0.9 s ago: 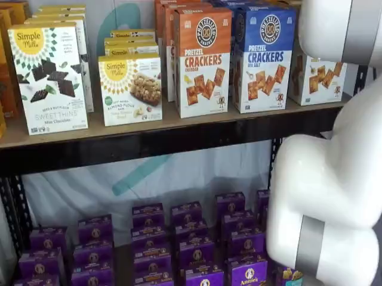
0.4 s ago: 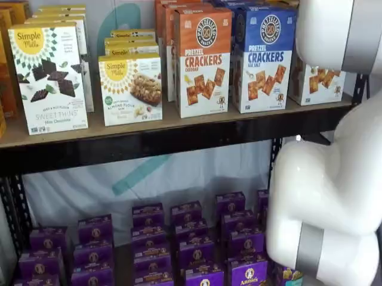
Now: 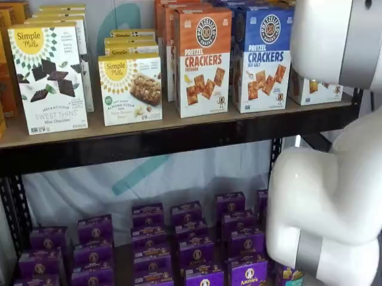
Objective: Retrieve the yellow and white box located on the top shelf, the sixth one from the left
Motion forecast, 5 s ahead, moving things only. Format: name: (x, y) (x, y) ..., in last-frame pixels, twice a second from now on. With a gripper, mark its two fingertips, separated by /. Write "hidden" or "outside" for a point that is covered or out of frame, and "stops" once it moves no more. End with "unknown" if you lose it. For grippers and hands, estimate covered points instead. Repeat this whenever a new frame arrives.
robot gripper: (332, 48)/(319, 26) (334, 42)/(321, 21) (337, 33)/(324, 14) (339, 29)/(325, 11) (339, 28)/(325, 10) (338, 27)/(325, 10) (337, 26)/(326, 13) (335, 26)/(326, 15) (335, 26)/(327, 16) stops

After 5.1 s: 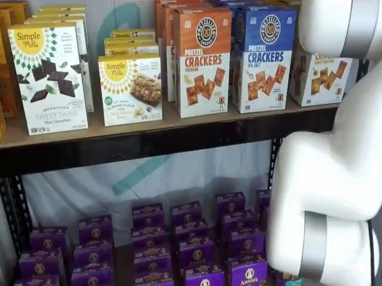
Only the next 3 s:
yellow and white pretzel cracker box: (324, 56) (326, 56) (330, 56) (335, 63) (332, 75) (320, 87) (307, 92)
robot gripper: (335, 26)/(328, 18) (337, 25)/(329, 17) (339, 26)/(332, 18) (342, 31)/(335, 23) (339, 41)/(331, 33) (326, 51)/(319, 43) (312, 58)/(306, 49)

